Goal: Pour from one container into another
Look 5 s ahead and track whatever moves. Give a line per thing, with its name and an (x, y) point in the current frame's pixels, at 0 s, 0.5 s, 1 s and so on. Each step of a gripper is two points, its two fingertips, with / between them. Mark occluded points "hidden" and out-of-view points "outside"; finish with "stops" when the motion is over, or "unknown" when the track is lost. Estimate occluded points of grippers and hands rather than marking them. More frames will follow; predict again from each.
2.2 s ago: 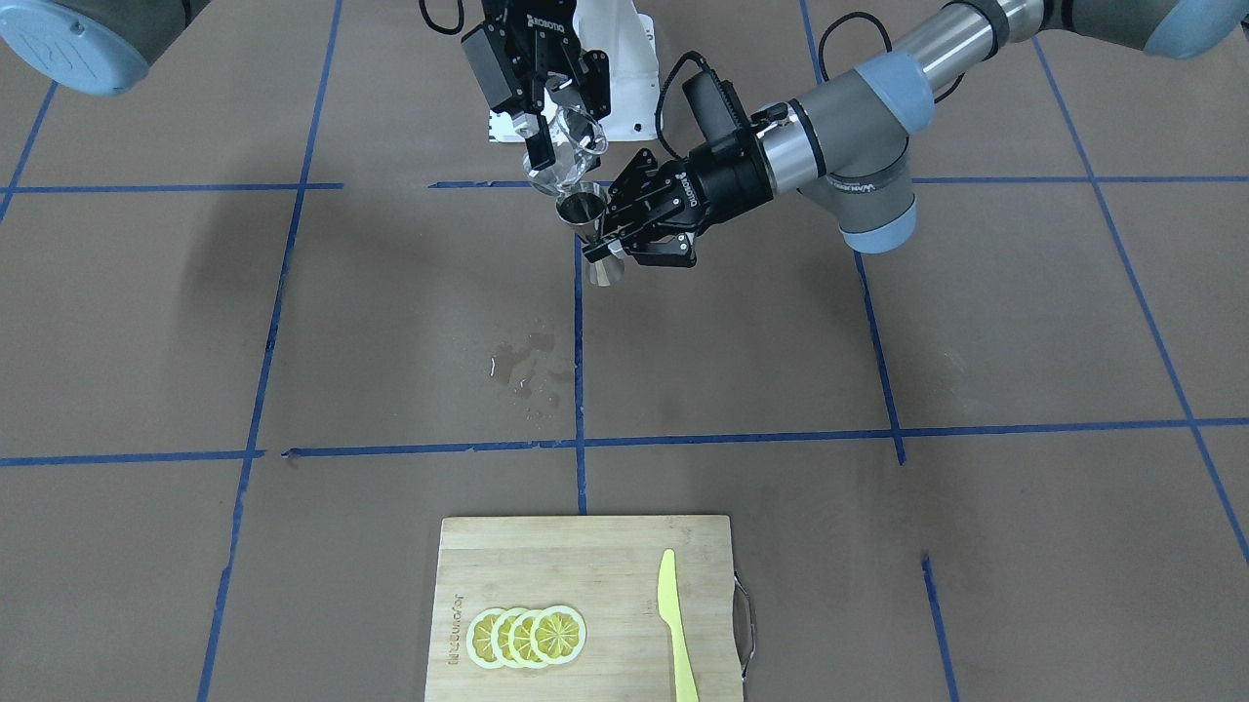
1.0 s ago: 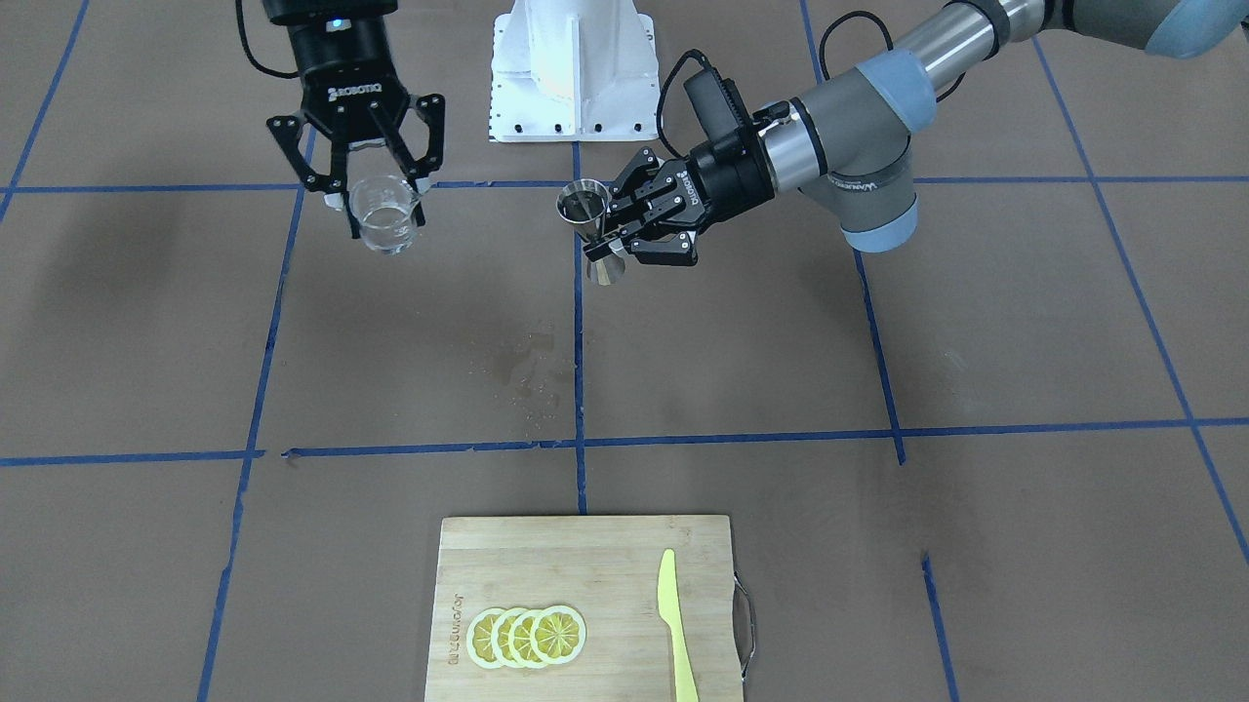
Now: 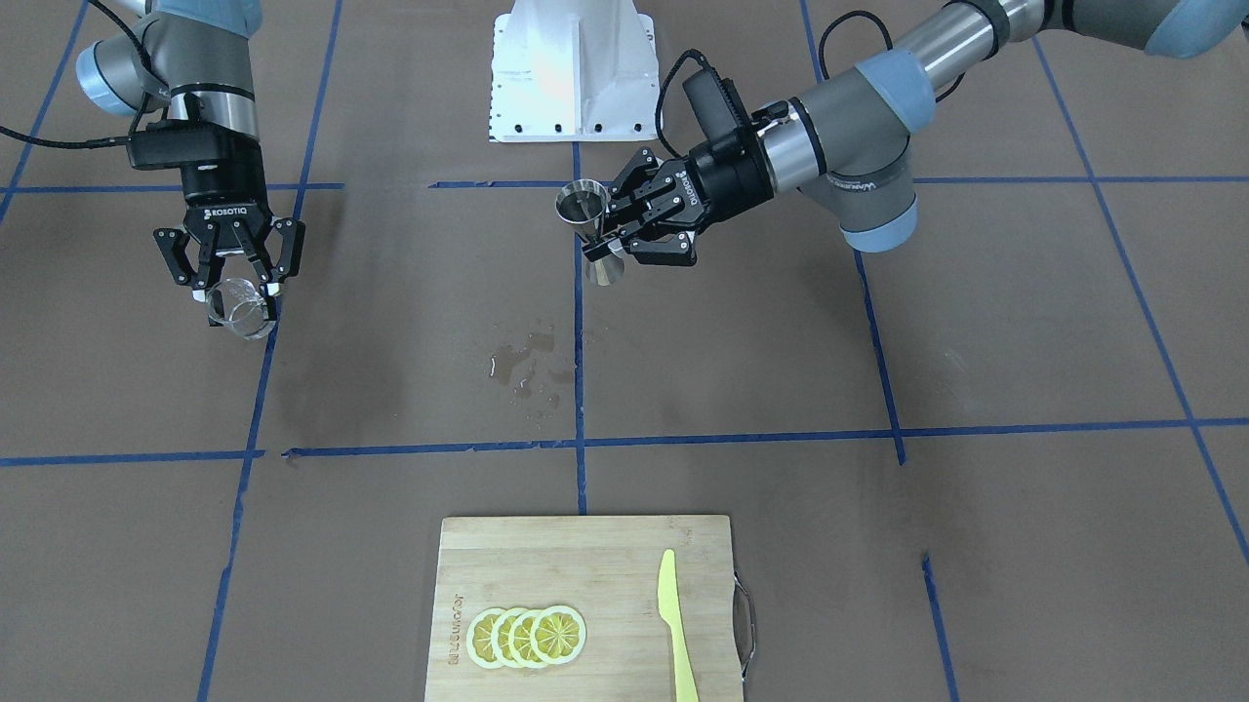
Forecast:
robot's right gripper: (270, 324)/(222, 329) (272, 337)/(229, 341) (272, 338)/(231, 342) (261, 344)/(222, 348) (267, 341)/(227, 345) (277, 336)/(221, 342) (288, 321)/(212, 329) (275, 321)/(189, 333) (182, 376)/(75, 381) outside outside

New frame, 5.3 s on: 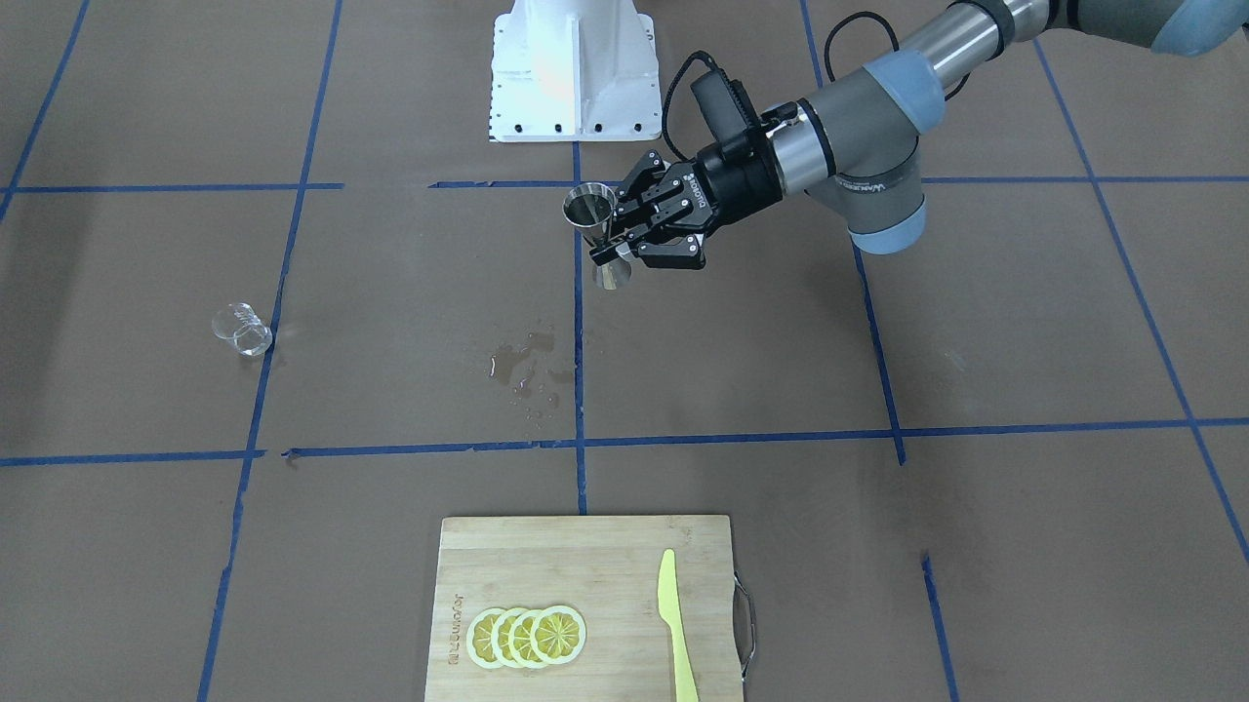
steel double-cone jigger: (599, 236) (670, 238) (741, 240) (824, 235) (947, 199) (940, 207) (942, 218) (985, 245) (1014, 271) (1000, 287) (994, 287)
robot's left gripper: (594, 258)/(588, 243) (625, 261)/(619, 246) (719, 271)/(709, 255) (852, 252)/(839, 237) (966, 228)/(949, 213) (990, 246)/(971, 232) (943, 247)/(924, 239) (1008, 271)/(989, 268) (1023, 301)/(1004, 301) (987, 307)/(970, 305) (1000, 301)/(985, 300)

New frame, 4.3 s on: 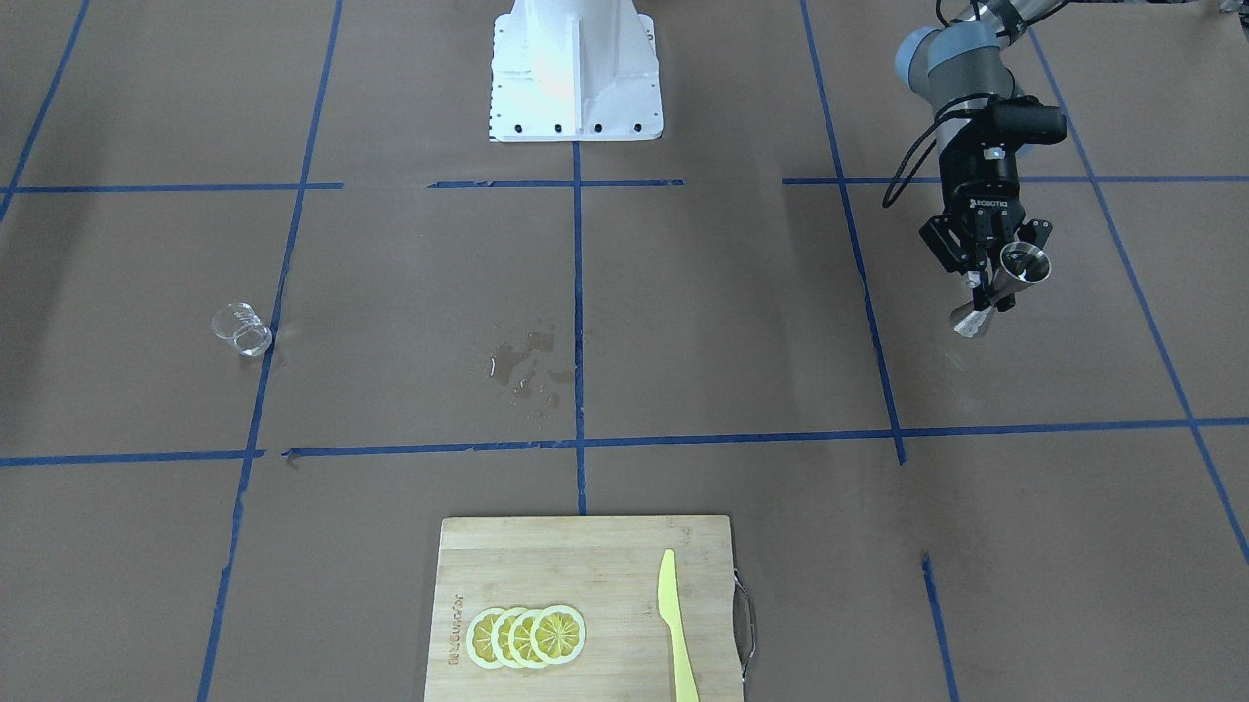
steel double-cone jigger: (1003, 287) (996, 287) (989, 287) (971, 285) (948, 282) (933, 281) (921, 281) (911, 277) stops
robot's left gripper: (1008, 311)/(990, 311) (988, 301)/(972, 299) (1002, 308)/(986, 308) (970, 304)/(954, 304) (945, 302)/(929, 301) (938, 305)/(923, 305) (920, 300)/(906, 299) (910, 297)/(896, 295) stops

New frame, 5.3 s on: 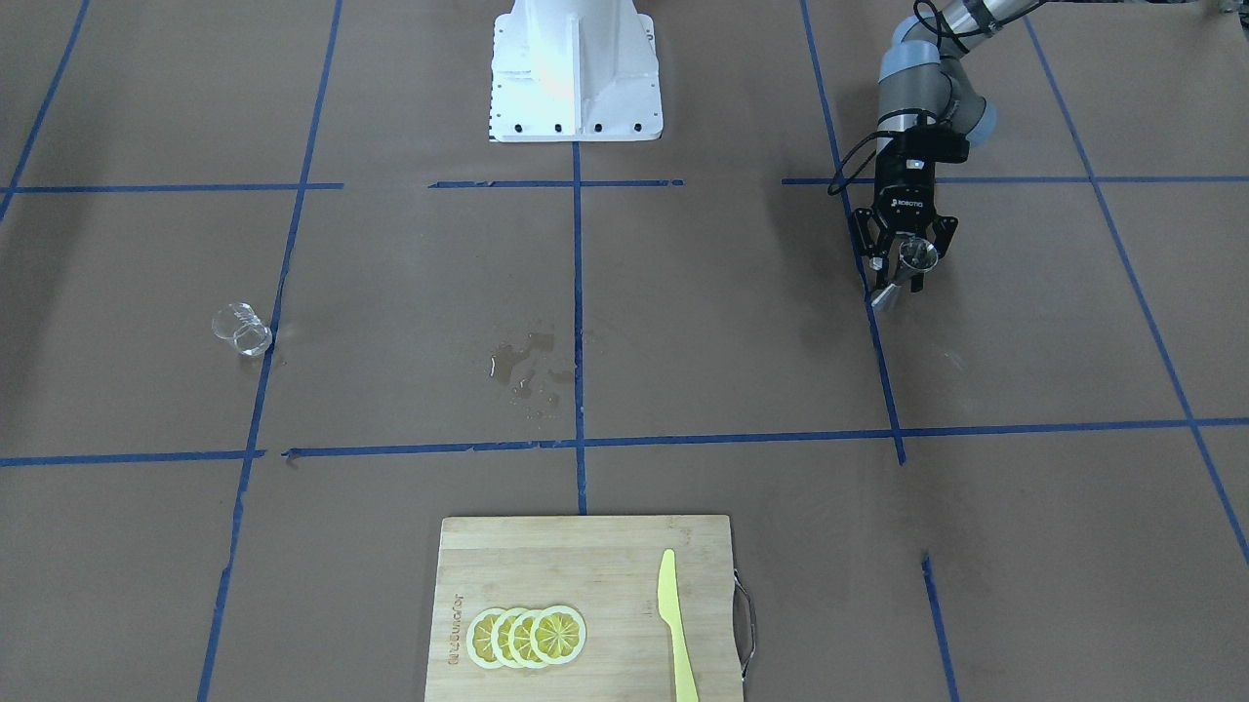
robot's left gripper: (914, 294)/(884, 291) (922, 288)/(877, 283) (947, 269)/(883, 259) (982, 236)/(913, 222) (982, 212)/(904, 194) (838, 186)/(764, 149) (705, 180)/(628, 140) (732, 262)/(651, 221) (976, 384)/(883, 333) outside outside

